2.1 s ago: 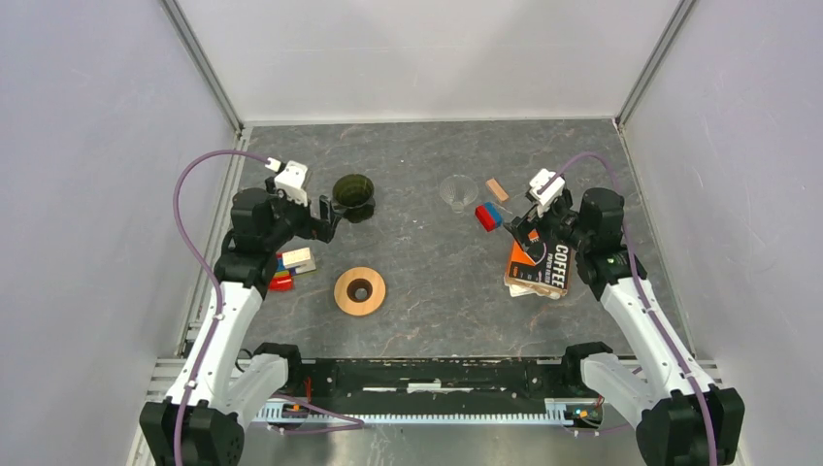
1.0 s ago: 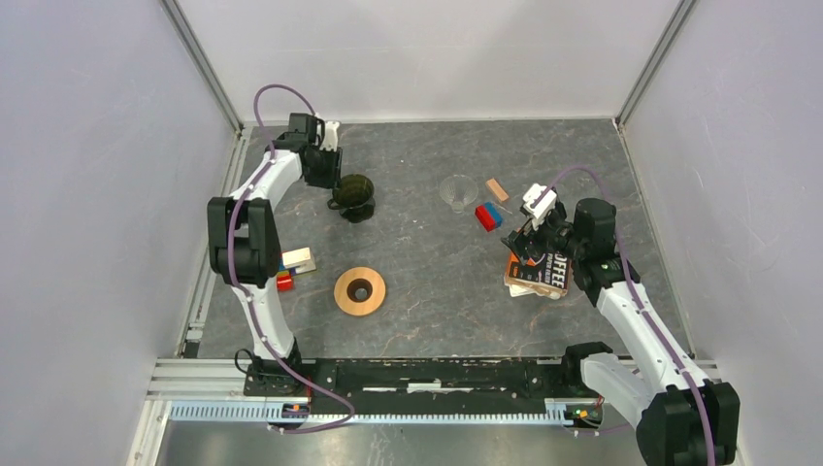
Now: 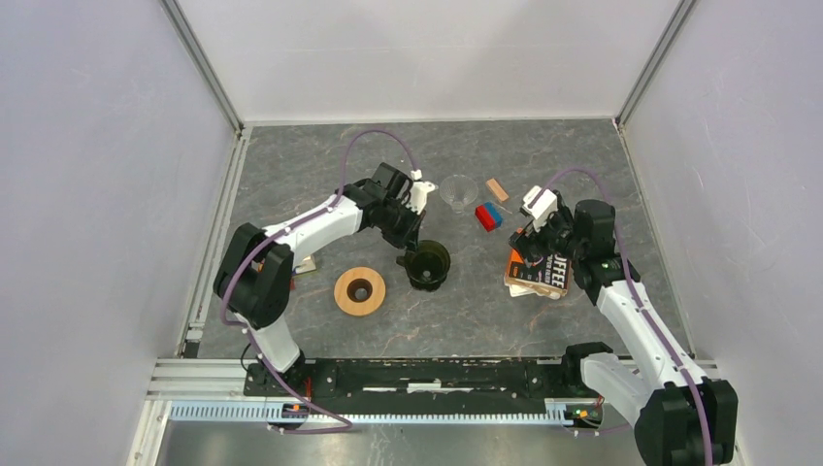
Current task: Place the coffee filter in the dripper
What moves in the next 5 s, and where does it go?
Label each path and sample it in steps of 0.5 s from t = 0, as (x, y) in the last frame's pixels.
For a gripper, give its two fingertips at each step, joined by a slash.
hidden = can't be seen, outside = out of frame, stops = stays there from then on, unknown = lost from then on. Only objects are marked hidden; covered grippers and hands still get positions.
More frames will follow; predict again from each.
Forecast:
wooden ring holder: (360, 291) (360, 291) (360, 291) (360, 291) (373, 270) (386, 250) (403, 232) (423, 248) (427, 256) stops
robot's left gripper: (416, 250)/(416, 250) (406, 241)/(421, 251) (358, 221)/(379, 237) (336, 272)/(353, 290) (346, 274)/(356, 286) (347, 261)/(356, 271) (390, 216)/(400, 226) (412, 237)/(421, 247) stops
robot's right gripper: (510, 241)/(535, 214) (519, 249)/(541, 219) (486, 230)/(502, 200) (493, 250)/(510, 220) (493, 251)/(510, 221) (495, 250)/(513, 219) (503, 244)/(524, 214) stops

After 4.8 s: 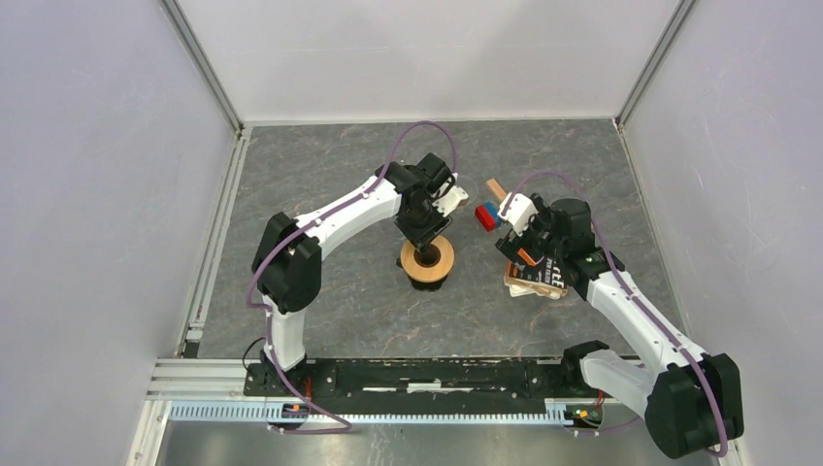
clear glass dripper cone: (458, 192) (458, 192) (458, 192) (458, 192) (461, 190) (464, 187) (462, 194) (436, 240) (429, 246) stops
robot's left gripper: (413, 240)/(423, 251) (409, 236)/(423, 252) (406, 219)/(425, 241) (399, 204)/(421, 226) (399, 205)/(420, 227) (395, 203)/(417, 225) (361, 189)/(385, 203) (377, 199)/(395, 213) (381, 201)/(397, 214) (399, 225)/(407, 232) (409, 239)/(411, 240)
robot's right gripper: (504, 246)/(525, 217) (501, 236)/(524, 208) (490, 202)/(516, 182) (471, 176)/(489, 166) (466, 191)/(479, 185) (469, 184)/(469, 184) (476, 172)/(476, 172) (441, 227)/(441, 227) (436, 232)/(436, 232) stops

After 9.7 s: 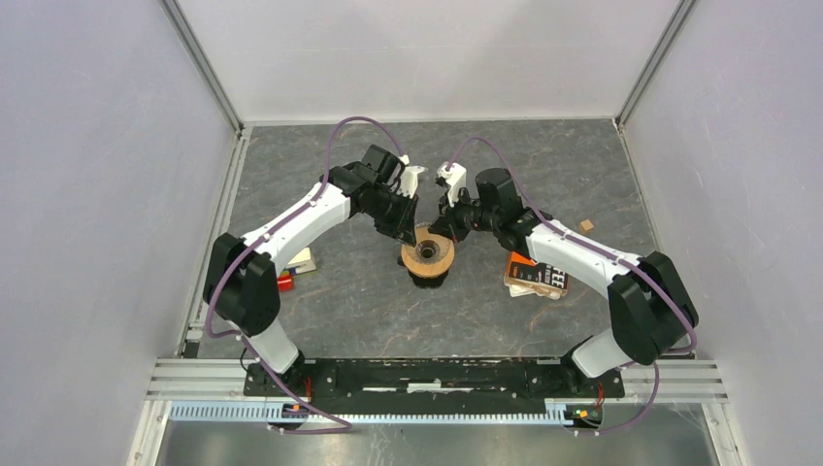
orange and black coffee filter box: (539, 263) (539, 263) (539, 263) (539, 263) (539, 263) (539, 263) (539, 263) (539, 263) (538, 255) (537, 234) (539, 228)
robot's left gripper: (414, 245)/(415, 245) (417, 247)/(421, 249) (414, 246)/(424, 250) (407, 241)/(423, 247) (409, 237)/(415, 240) (412, 240)/(412, 241) (406, 237)/(419, 243) (393, 203)/(417, 219) (390, 205)/(415, 221) stops
robot's right gripper: (430, 230)/(430, 230) (428, 236)/(432, 231) (432, 241)/(438, 232) (436, 238)/(444, 228) (436, 237)/(443, 227) (434, 239)/(440, 230) (447, 230)/(461, 207) (519, 262)/(534, 235) (544, 283)/(555, 255) (539, 246)/(551, 224) (521, 258)/(524, 245)

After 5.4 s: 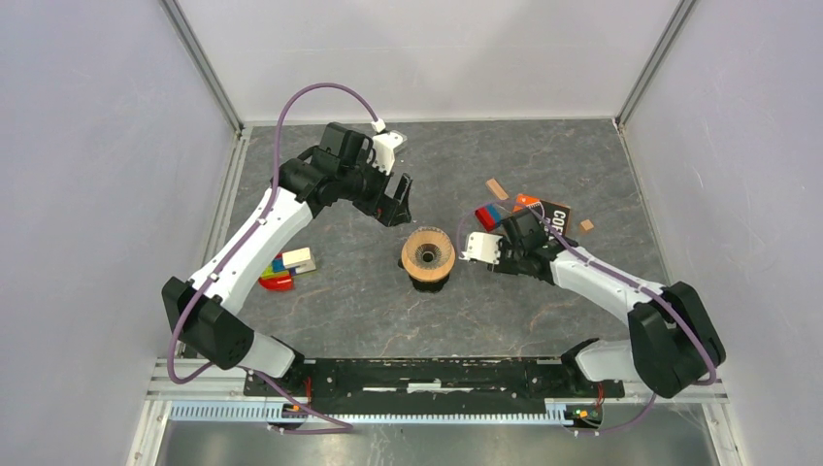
robot's right gripper: (517, 263)/(519, 250) (518, 264)/(519, 251) (520, 261)/(520, 250) (520, 254)/(520, 254) (518, 245)/(518, 245) (523, 268)/(529, 256) (523, 259)/(529, 246) (515, 258)/(518, 244) (520, 258)/(520, 247) (519, 254)/(519, 254) (512, 240)/(512, 240)

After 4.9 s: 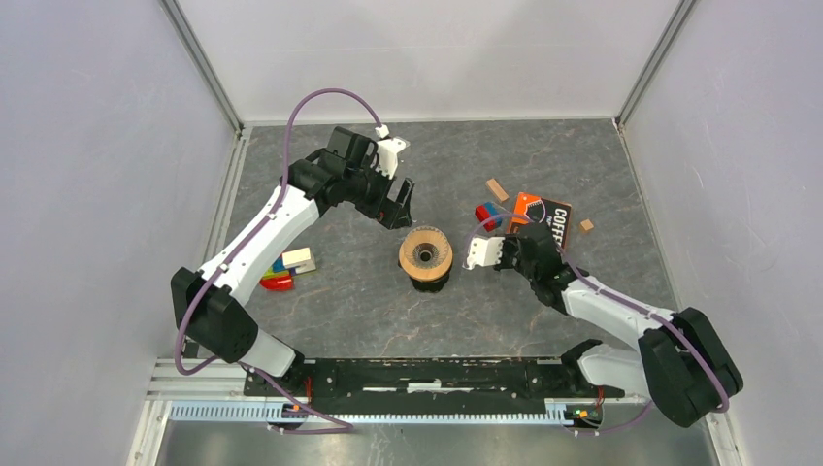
robot's right gripper: (510, 235)/(510, 235) (512, 261)/(513, 246) (520, 251)/(519, 244) (513, 244)/(513, 244) (523, 232)/(523, 232) (518, 244)/(520, 238) (513, 247)/(516, 240) (513, 238)/(513, 238) (511, 237)/(511, 237) stops

